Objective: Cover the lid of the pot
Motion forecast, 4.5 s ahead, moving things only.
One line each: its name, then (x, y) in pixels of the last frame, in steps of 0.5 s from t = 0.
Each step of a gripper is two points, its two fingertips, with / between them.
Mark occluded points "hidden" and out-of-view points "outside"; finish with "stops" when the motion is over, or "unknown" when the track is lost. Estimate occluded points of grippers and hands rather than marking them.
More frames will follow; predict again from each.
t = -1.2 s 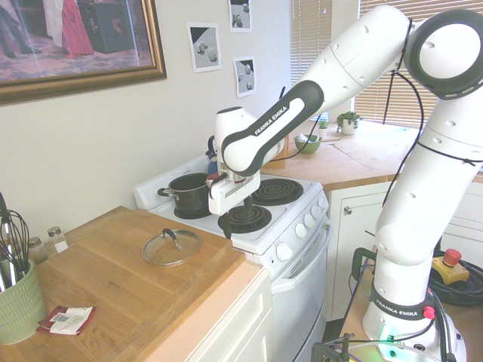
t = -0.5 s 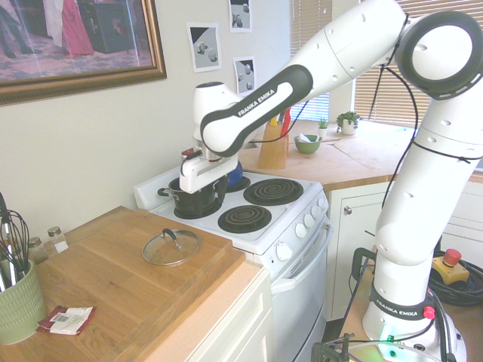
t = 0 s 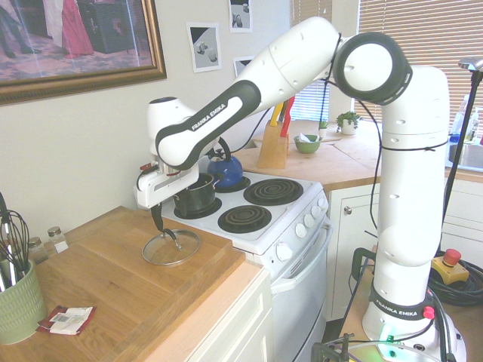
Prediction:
glass pot lid: (171, 247) (171, 247) (171, 247) (172, 247) (169, 246) (170, 201) (182, 181) (191, 175) (191, 178) (191, 180)
robot gripper: (162, 231)/(186, 215) (159, 245)/(182, 229) (162, 244)/(179, 232) (165, 242)/(175, 235) (163, 240)/(170, 235) (164, 194)/(171, 191) (176, 175)/(182, 172) (186, 169)/(192, 167) (186, 172)/(191, 170) (186, 176)/(191, 173)

